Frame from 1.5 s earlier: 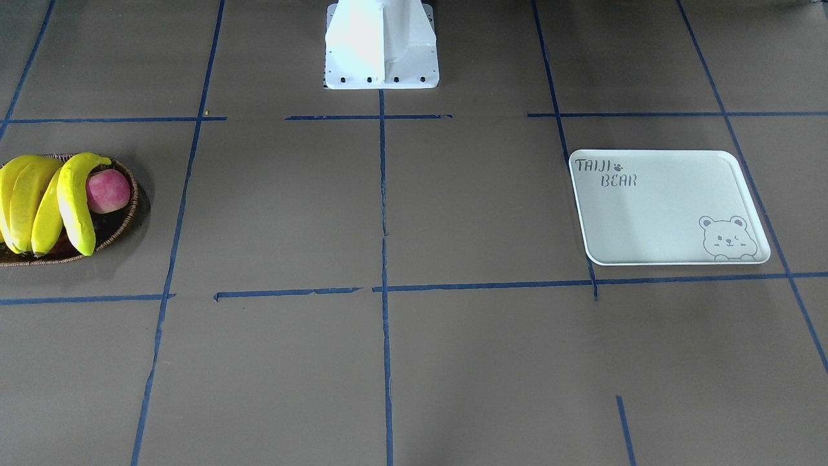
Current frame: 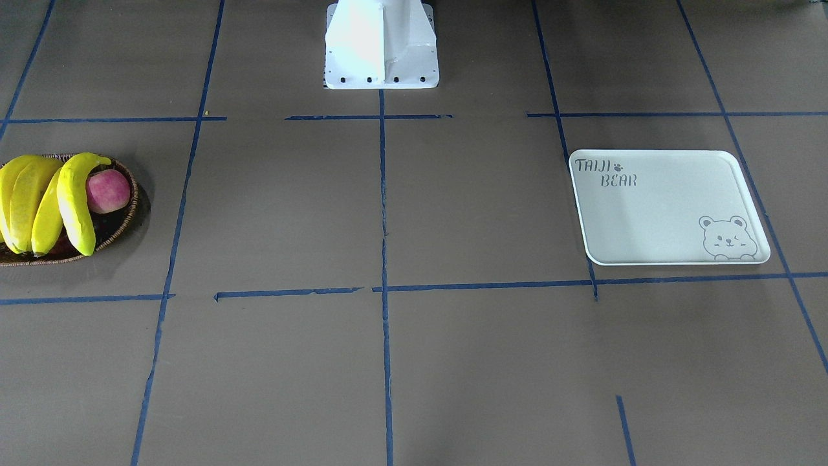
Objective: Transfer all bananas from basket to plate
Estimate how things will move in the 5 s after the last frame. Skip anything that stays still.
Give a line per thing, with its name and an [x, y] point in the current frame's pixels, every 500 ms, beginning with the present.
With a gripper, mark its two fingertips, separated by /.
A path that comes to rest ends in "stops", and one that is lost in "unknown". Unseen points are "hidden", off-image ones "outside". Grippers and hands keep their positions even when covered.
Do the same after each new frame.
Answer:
robot's right gripper: outside outside outside outside outside outside [35, 154]/outside [73, 155]/[29, 164] [91, 157]/[47, 164] [95, 160]/[54, 166] [87, 164]/[71, 166]

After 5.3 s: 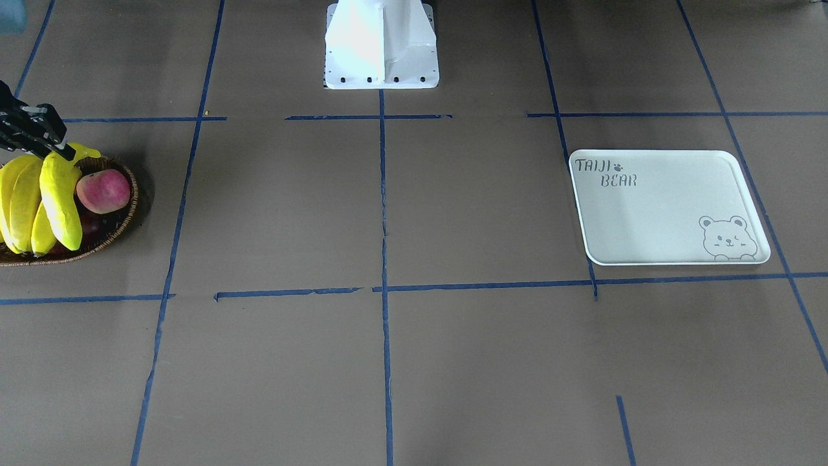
slender yellow banana: [61, 194] [139, 198] [216, 201] [281, 181] [345, 161] [379, 150] [385, 146] [392, 146] [398, 146] [474, 160] [593, 181]
robot's left gripper: outside outside [803, 191]/[763, 193] [619, 193]/[584, 195] [516, 165]/[484, 165] [425, 148]/[391, 146] [394, 150]/[359, 148] [381, 154]/[359, 153] [383, 160]/[370, 160] [446, 190]/[433, 192] [583, 226]/[569, 228]
robot's right gripper: [75, 156]/[58, 159] [94, 143]/[78, 149] [224, 157]/[209, 164] [321, 136]/[306, 144] [368, 116]/[353, 124] [381, 102]/[365, 112] [384, 97]/[368, 107] [384, 93]/[368, 104] [390, 79]/[357, 101] [385, 59]/[344, 89] [374, 52]/[334, 83]

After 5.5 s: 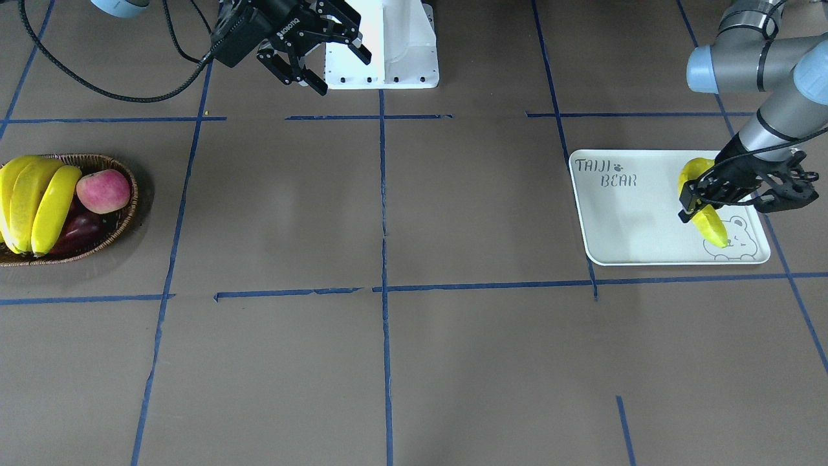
slender yellow banana: [700, 201] [719, 204] [732, 209] [729, 214] stops
robot's left gripper: [694, 218]/[679, 220] [719, 216]/[705, 220] [731, 226]/[717, 230] [732, 229]/[717, 233] [751, 221]/[713, 229] [755, 202]/[717, 211] [730, 182]/[688, 191] [680, 177]/[638, 186] [637, 175]/[596, 184] [616, 172]/[575, 181] [614, 172]/[573, 181]
robot's right gripper: [368, 61]/[328, 89] [366, 65]/[326, 92] [364, 66]/[324, 93] [362, 65]/[322, 93] [354, 70]/[314, 96] [272, 107]/[232, 125] [178, 144]/[134, 154] [92, 150]/[39, 161] [67, 160]/[14, 167] [56, 167]/[6, 171] [50, 171]/[13, 174]

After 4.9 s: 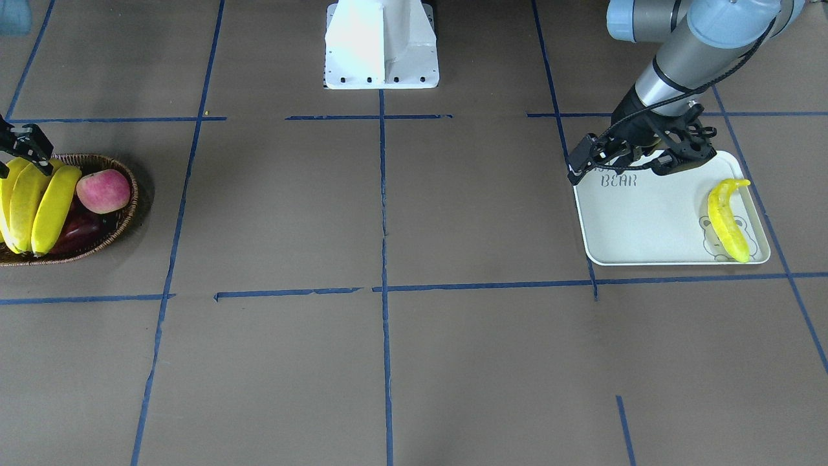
thick darker yellow banana: [27, 201] [27, 201] [27, 201] [26, 201] [25, 201] [24, 202] [14, 192] [9, 184] [60, 184] [266, 172] [325, 144]
robot's left gripper: [614, 172]/[573, 181] [614, 172]/[573, 181] [614, 172]/[573, 181] [615, 172]/[574, 181] [614, 171]/[573, 181] [615, 171]/[574, 181] [616, 170]/[575, 180] [615, 170]/[574, 180] [599, 170]/[558, 179] [527, 163]/[490, 165] [461, 146]/[429, 141]
robot's right gripper: [51, 170]/[11, 173] [48, 173]/[13, 176] [48, 173]/[13, 176] [48, 174]/[14, 177] [48, 175]/[14, 178] [43, 177]/[20, 179] [27, 177]/[4, 179] outside [80, 158]/[59, 165] [282, 139]/[263, 147] [369, 99]/[351, 110]

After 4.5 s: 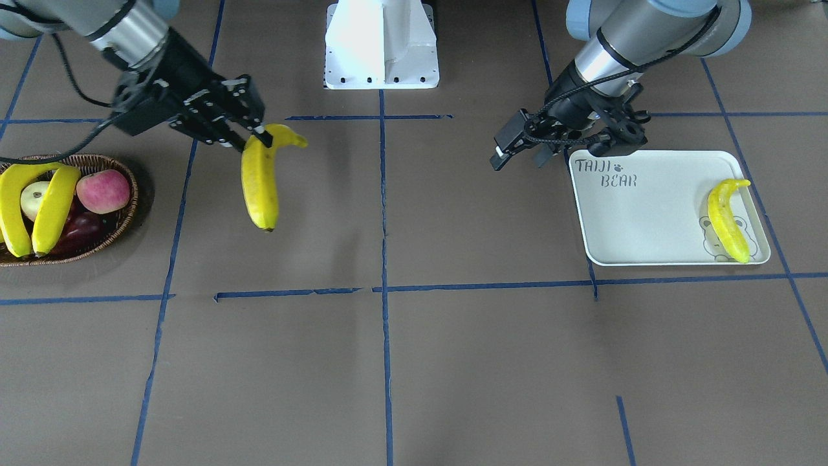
thick darker yellow banana: [263, 173] [322, 146] [379, 119] [382, 118] [384, 117] [385, 118] [403, 137] [524, 168] [635, 187] [663, 191] [691, 195]
robot's left gripper: [531, 164]/[493, 166] [464, 147]/[432, 142] [423, 147]/[387, 141] [402, 139]/[366, 133] [388, 137]/[362, 131] [381, 138]/[368, 136] [400, 158]/[387, 157] [511, 205]/[497, 206] [643, 208]/[630, 211] [680, 212]/[667, 216] [701, 219]/[687, 223]
robot's right gripper: [274, 142]/[256, 150] [367, 101]/[349, 111] [384, 87]/[366, 99] [386, 85]/[368, 97] [386, 82]/[369, 95] [389, 78]/[364, 95] [392, 60]/[351, 92] [382, 52]/[340, 85] [357, 66]/[315, 96] [262, 124]/[217, 143] [191, 146]/[140, 164]

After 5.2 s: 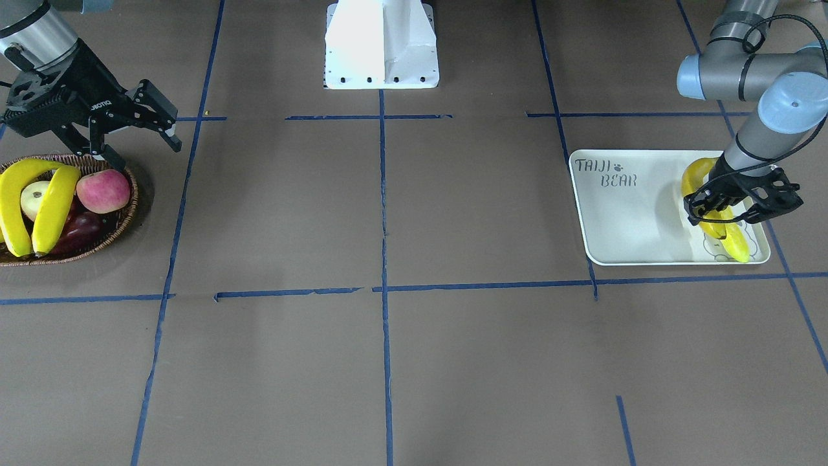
robot's left gripper: [704, 218]/[691, 222] [707, 216]/[685, 223] [711, 201]/[671, 211] [699, 167]/[655, 178] [681, 164]/[637, 175] stops
robot's right gripper: [180, 149]/[129, 167] [162, 152]/[110, 169] [98, 161]/[43, 178] [47, 165]/outside [22, 158]/outside [17, 155]/outside [9, 170]/outside [14, 177]/outside [31, 173]/[3, 173] [38, 169]/[9, 170] [37, 171]/[12, 171]

